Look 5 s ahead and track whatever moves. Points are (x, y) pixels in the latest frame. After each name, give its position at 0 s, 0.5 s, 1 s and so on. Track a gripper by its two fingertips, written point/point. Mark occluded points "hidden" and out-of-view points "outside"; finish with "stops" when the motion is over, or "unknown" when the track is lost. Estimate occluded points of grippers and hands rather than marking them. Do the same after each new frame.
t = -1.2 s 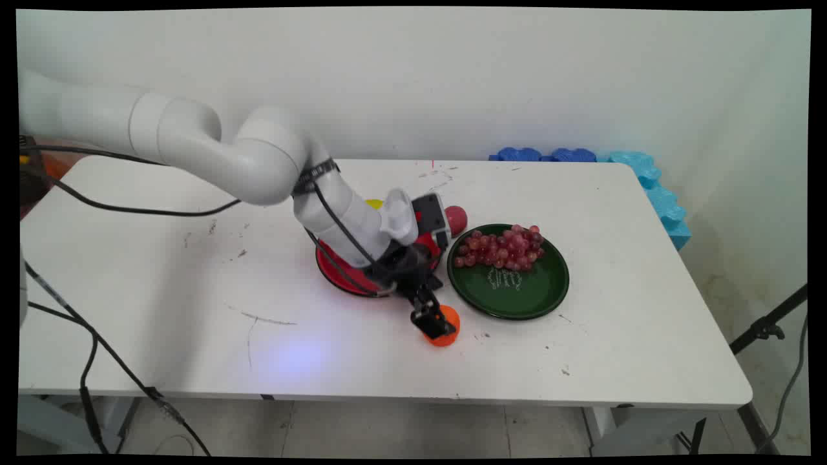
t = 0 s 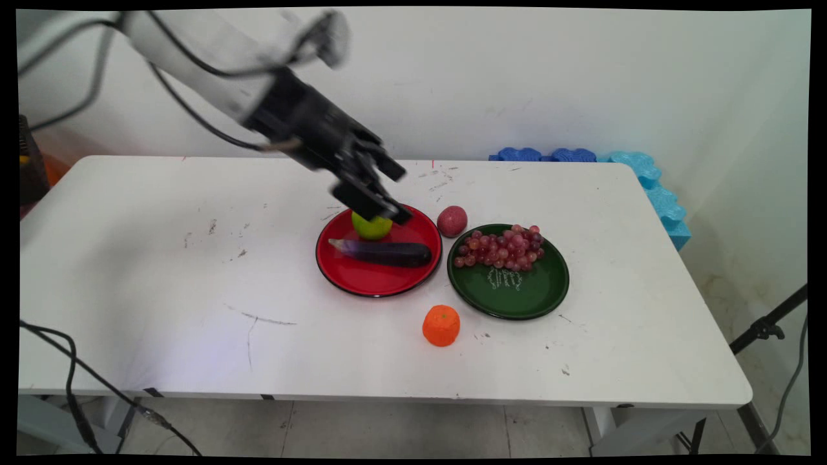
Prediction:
purple eggplant: (384, 253) (384, 253) (384, 253) (384, 253) (384, 253) (384, 253) (384, 253) (384, 253) (384, 253) (387, 248) (390, 222)
black robot gripper: (406, 218)/(401, 174) (339, 194)/(344, 150) (289, 185)/(304, 141) (313, 191)/(323, 148) (337, 197)/(341, 154) (360, 222)/(363, 179) (371, 243)/(381, 206) (382, 259)/(395, 225) (393, 266)/(401, 240) (400, 259)/(405, 238) (406, 231)/(411, 211)

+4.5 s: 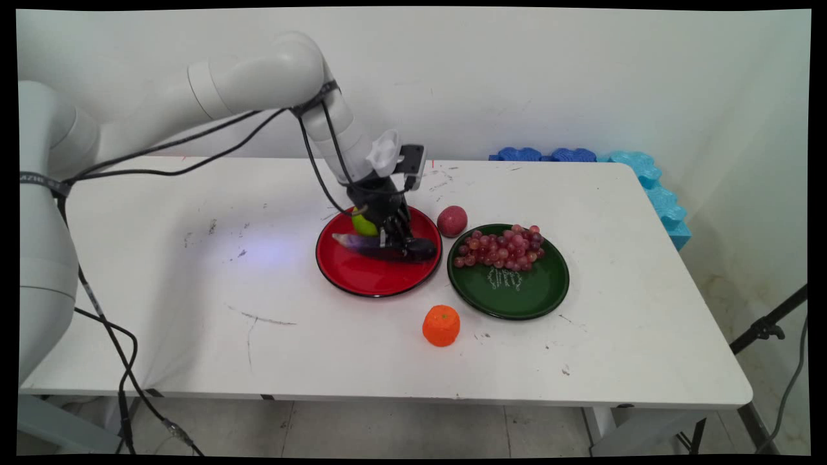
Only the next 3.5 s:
purple eggplant: (388, 248) (390, 220) (397, 247) (405, 277) (412, 307) (426, 344) (429, 357) (430, 360)
black robot gripper: (401, 258)/(406, 238) (407, 229)/(412, 209) (417, 255)/(421, 234) (428, 285)/(430, 263) (439, 315)/(439, 292) (449, 354)/(447, 331) (450, 367)/(448, 342) (450, 375)/(447, 342)

